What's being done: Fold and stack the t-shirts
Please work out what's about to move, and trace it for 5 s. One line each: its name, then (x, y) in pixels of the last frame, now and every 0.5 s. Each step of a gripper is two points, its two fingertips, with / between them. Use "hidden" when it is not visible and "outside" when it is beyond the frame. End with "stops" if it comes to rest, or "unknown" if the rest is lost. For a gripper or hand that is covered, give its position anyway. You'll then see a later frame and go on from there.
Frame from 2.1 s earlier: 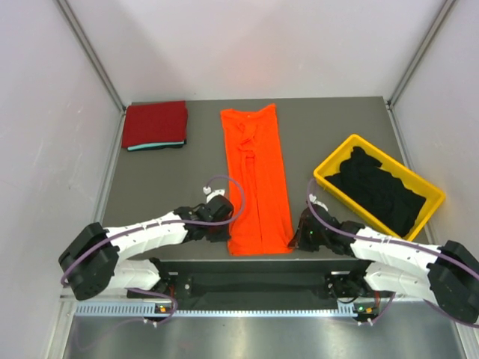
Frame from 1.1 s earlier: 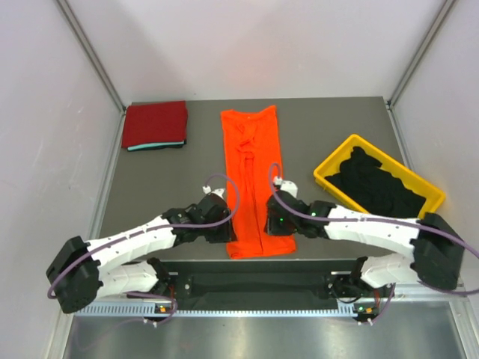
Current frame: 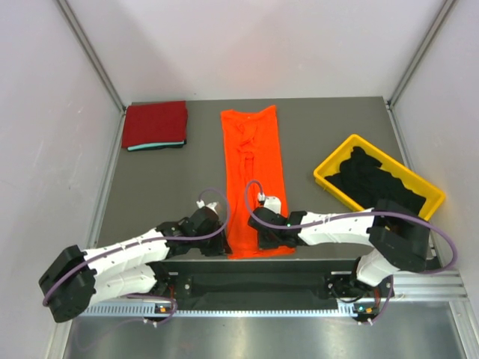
robot's left gripper: (227, 253)/(231, 253) (225, 253)/(229, 252) (220, 223)/(228, 222) (223, 158)/(227, 157) (236, 143)/(242, 143) (240, 147)/(243, 147) (238, 137)/(243, 137) (243, 143)/(245, 143) (246, 148)/(248, 148) (242, 148)/(248, 148) (232, 197)/(240, 197)
robot's right gripper: (259, 244)/(259, 244) (261, 249)/(261, 249) (259, 246)/(265, 246) (281, 195)/(287, 196) (282, 179)/(288, 179) (281, 176)/(287, 177) (278, 177)/(284, 178) (278, 177)/(284, 178) (277, 177)/(283, 178) (281, 183)/(288, 184) (292, 230)/(302, 231)

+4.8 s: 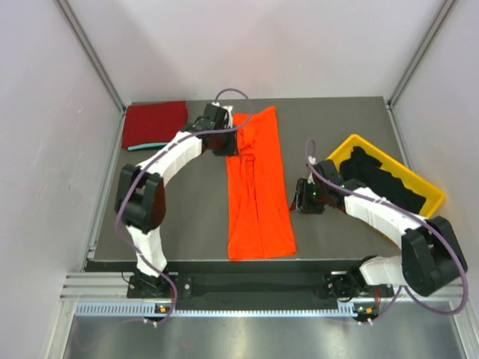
orange t-shirt: (257, 185) (257, 185) (257, 185) (257, 185) (257, 185) (257, 185) (256, 185) (255, 178) (254, 164) (254, 156) (253, 153)
robot's left gripper: (232, 157)/(239, 157) (228, 234)/(236, 234) (234, 250)/(243, 250) (232, 252)/(242, 251) (229, 257)/(239, 256) (225, 258)/(235, 256) (233, 255)/(233, 255) (235, 233)/(235, 233) (237, 177)/(237, 177) (232, 158)/(232, 158) (231, 152)/(231, 152)
robot's right gripper: (291, 210)/(300, 211) (290, 244)/(299, 246) (290, 247)/(295, 248) (289, 250)/(293, 251) (291, 251)/(291, 251) (290, 252)/(290, 252) (290, 252)/(290, 252) (282, 228)/(282, 228) (278, 181)/(278, 181) (276, 158)/(276, 158) (273, 153)/(273, 153)

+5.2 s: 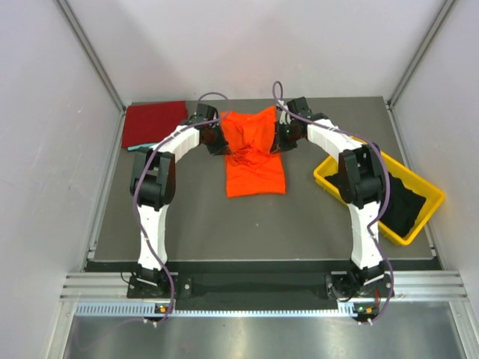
robot's left gripper: (230, 153)/(230, 153) (229, 149)/(229, 149) (224, 142)/(228, 140) (236, 153)/(239, 152) (231, 150)/(234, 149) (224, 146)/(230, 144) (221, 154)/(228, 153) (225, 157)/(225, 157) (219, 155)/(225, 153) (217, 180)/(225, 178) (222, 195)/(230, 191)
robot's right gripper: (272, 153)/(272, 153) (272, 146)/(273, 146) (273, 141)/(279, 141) (274, 150)/(277, 150) (275, 156)/(278, 156) (274, 149)/(279, 148) (272, 147)/(278, 146) (278, 147)/(278, 147) (277, 146)/(282, 146) (285, 168)/(295, 170) (279, 188)/(288, 191)

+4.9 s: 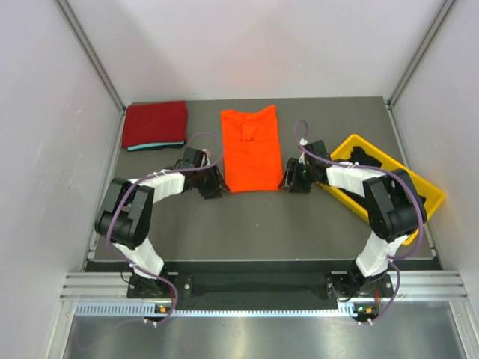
orange t-shirt: (252, 151) (252, 155) (251, 161) (249, 176) (249, 177) (249, 177) (249, 177) (250, 183) (251, 191) (250, 182) (248, 172)
robot's left gripper: (222, 195)/(230, 191) (227, 191)/(227, 191) (222, 196)/(222, 196) (222, 220)/(222, 220) (213, 225)/(221, 222) (216, 226)/(223, 223) (222, 221)/(224, 220) (220, 221)/(220, 221) (222, 232)/(222, 232) (217, 188)/(217, 188) (215, 146)/(215, 146)
robot's right gripper: (279, 188)/(289, 191) (283, 189)/(283, 189) (282, 196)/(282, 196) (282, 216)/(282, 216) (280, 219)/(290, 223) (277, 216)/(285, 221) (278, 216)/(280, 218) (286, 221)/(286, 221) (290, 228)/(290, 228) (287, 188)/(287, 188) (273, 147)/(273, 147)

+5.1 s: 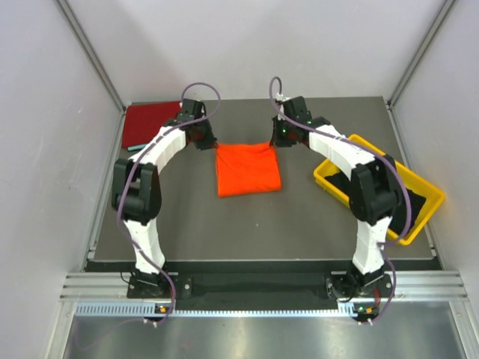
orange t-shirt: (248, 170) (247, 164) (246, 161) stops
robot's left gripper: (216, 146)/(216, 146) (216, 143)/(216, 143) (214, 141)/(214, 141) (206, 132)/(210, 131) (231, 168)/(235, 166) (227, 175)/(230, 174) (222, 144)/(227, 143) (216, 147)/(221, 145) (214, 145)/(218, 143) (213, 143)/(222, 140) (215, 169)/(224, 165)
robot's right gripper: (272, 145)/(272, 145) (271, 140)/(271, 140) (267, 135)/(268, 135) (271, 144)/(281, 144) (268, 166)/(278, 164) (276, 175)/(276, 175) (269, 155)/(278, 154) (264, 147)/(273, 147) (269, 143)/(270, 143) (268, 142)/(278, 145) (275, 154)/(286, 157)

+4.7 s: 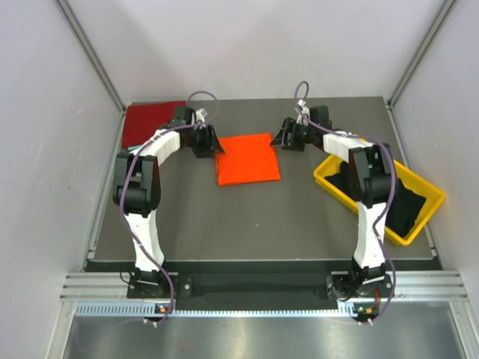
orange t-shirt: (248, 159) (248, 159) (248, 159) (246, 157) (229, 150) (198, 133) (178, 122) (171, 119) (163, 116) (162, 119) (161, 121)
robot's left gripper: (215, 156)/(224, 153) (214, 167)/(223, 163) (219, 157)/(225, 154) (224, 153)/(224, 153) (211, 138)/(211, 138) (188, 113)/(188, 113) (166, 96)/(166, 96) (154, 97)/(154, 97) (139, 96)/(139, 96) (139, 103)/(139, 103) (135, 108)/(135, 108)
robot's right gripper: (271, 145)/(282, 148) (277, 159)/(289, 162) (278, 154)/(290, 157) stops

